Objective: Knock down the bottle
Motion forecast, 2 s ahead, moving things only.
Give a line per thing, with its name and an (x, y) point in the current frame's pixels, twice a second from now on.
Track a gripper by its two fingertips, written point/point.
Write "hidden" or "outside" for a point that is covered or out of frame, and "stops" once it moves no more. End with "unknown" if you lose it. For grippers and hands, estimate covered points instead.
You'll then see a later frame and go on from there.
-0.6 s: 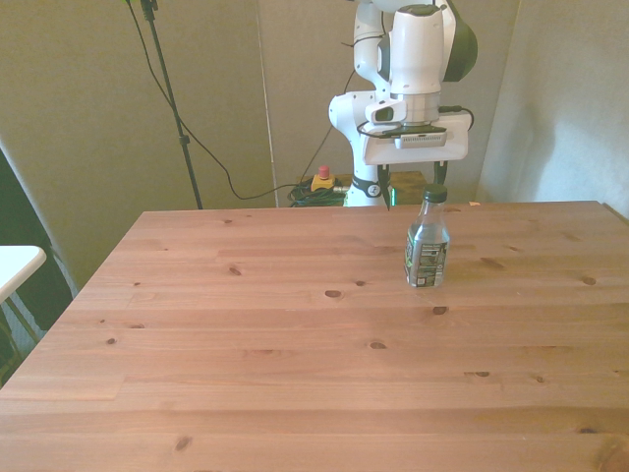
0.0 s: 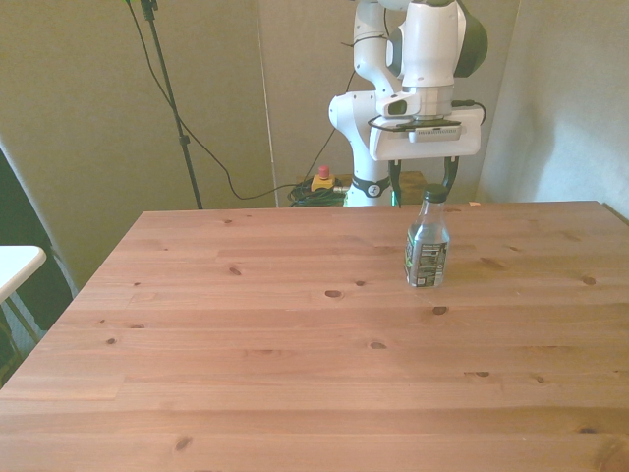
robot gripper: (400, 207)/(443, 204) (417, 192)/(440, 191) (426, 198)/(443, 197) (434, 204)/(446, 204) (443, 210)/(448, 210)

